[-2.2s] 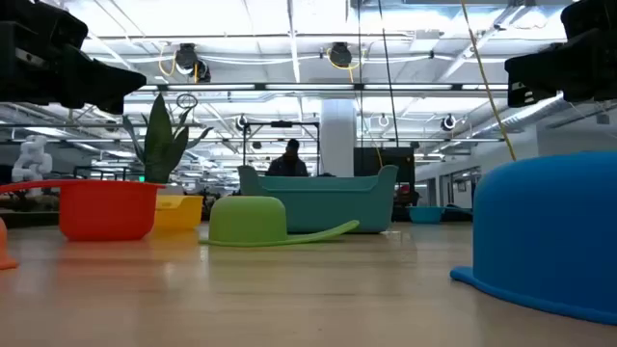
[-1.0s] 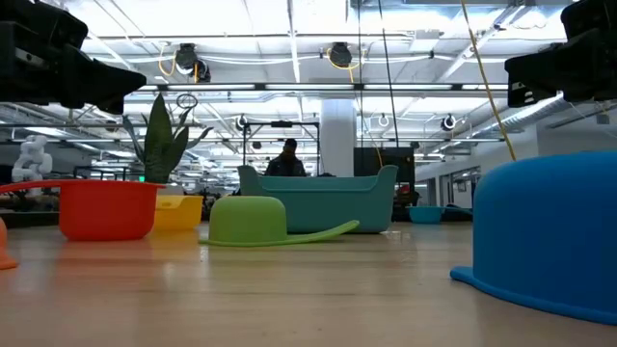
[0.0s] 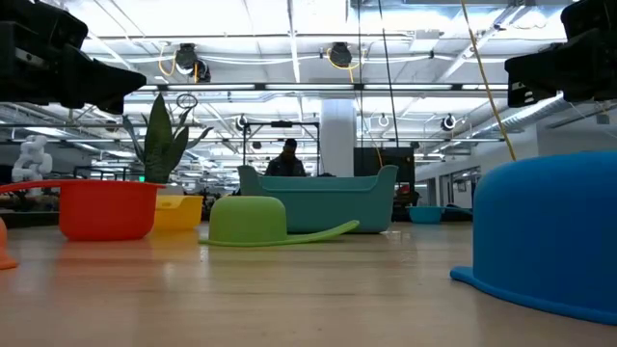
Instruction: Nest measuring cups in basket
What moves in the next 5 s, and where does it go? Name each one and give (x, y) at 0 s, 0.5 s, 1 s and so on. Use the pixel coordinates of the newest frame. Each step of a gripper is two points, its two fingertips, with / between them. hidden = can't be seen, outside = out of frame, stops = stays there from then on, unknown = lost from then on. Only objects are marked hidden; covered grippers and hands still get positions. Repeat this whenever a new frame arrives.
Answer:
robot's left gripper: (145, 83)/(143, 81) (145, 83)/(143, 82) (145, 83)/(143, 82) (145, 83)/(143, 81) (145, 83)/(143, 81) (145, 83)/(143, 81) (145, 83)/(143, 81) (145, 83)/(143, 82) (145, 83)/(143, 82) (145, 83)/(143, 81) (145, 54)/(142, 52)
robot's right gripper: (513, 75)/(513, 75) (513, 75)/(513, 75) (513, 75)/(513, 75) (512, 72)/(512, 72) (512, 72)/(512, 72) (513, 20)/(513, 20) outside outside outside outside outside

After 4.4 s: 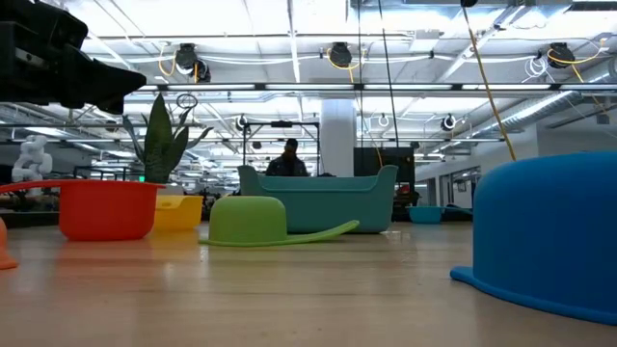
large blue measuring cup: (564, 239) (564, 239) (564, 239) (564, 239) (564, 239) (564, 239) (564, 239) (564, 239) (562, 239) (556, 239) (550, 239)
robot's left gripper: (145, 83)/(143, 81) (146, 60)/(143, 58) (148, 32)/(146, 29) (181, 30)/(179, 27) (210, 48)/(209, 45) (209, 23)/(206, 19) outside outside stops
robot's right gripper: outside outside outside outside (447, 38)/(447, 38) outside outside outside outside outside outside

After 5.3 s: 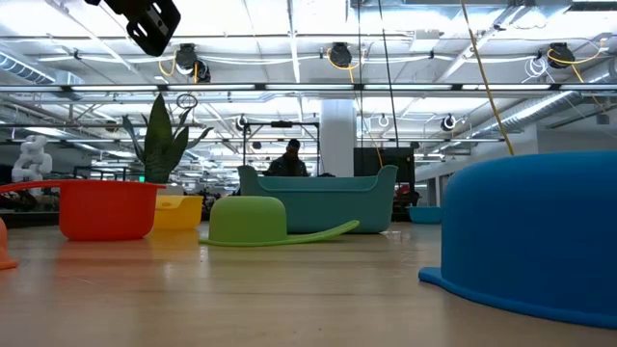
large blue measuring cup: (548, 239) (528, 232) (497, 206) hidden hidden hidden hidden hidden hidden hidden hidden
robot's left gripper: outside outside outside outside outside outside (274, 1)/outside (277, 7)/(277, 4) outside outside outside

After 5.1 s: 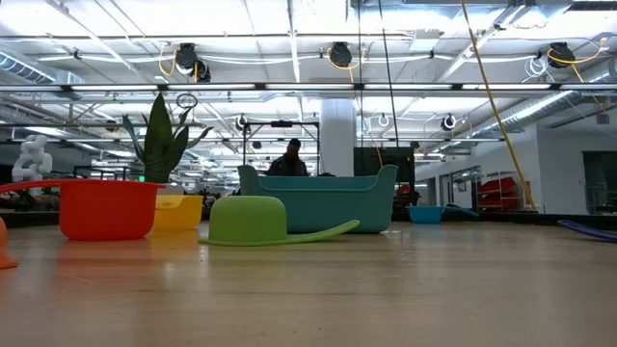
large blue measuring cup: hidden hidden hidden hidden hidden hidden hidden hidden hidden (329, 17) (304, 45)
robot's left gripper: outside outside outside outside outside outside outside outside outside (311, 74)/(311, 74) (273, 104)/(273, 104)
robot's right gripper: outside outside outside outside outside outside outside outside outside outside (334, 6)/(345, 15)

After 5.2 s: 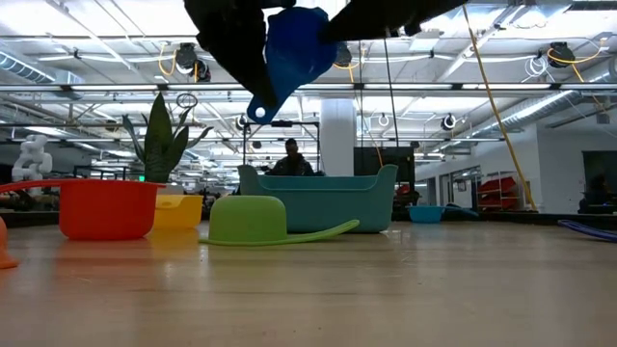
large blue measuring cup: (294, 56) (301, 52) (322, 60) (350, 30) (378, 1) hidden hidden hidden hidden hidden hidden
robot's left gripper: (274, 105)/(274, 105) (283, 100)/(283, 99) (300, 87)/(302, 84) (262, 76)/(266, 76) (267, 67)/(272, 68) outside outside outside outside outside outside
robot's right gripper: (328, 36)/(341, 37) (328, 36)/(335, 35) (344, 39)/(344, 39) outside outside outside outside outside outside outside outside

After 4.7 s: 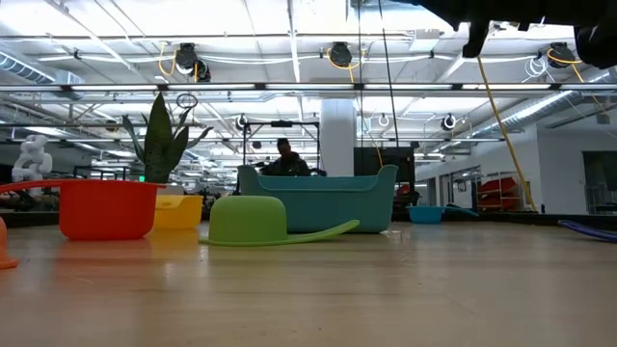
large blue measuring cup: hidden hidden hidden (229, 13) (166, 43) (143, 95) (134, 117) (127, 133) (126, 136) stops
red measuring cup: (99, 206) (99, 206) (99, 206) (99, 206) (99, 206) (99, 206) (99, 206) (104, 204) (113, 205) (124, 206) (130, 207)
robot's left gripper: outside outside outside outside outside (70, 45)/(70, 43) (55, 63)/(55, 62) (51, 85)/(50, 83) (45, 84)/(44, 82) (50, 77)/(50, 75) (53, 89)/(48, 77)

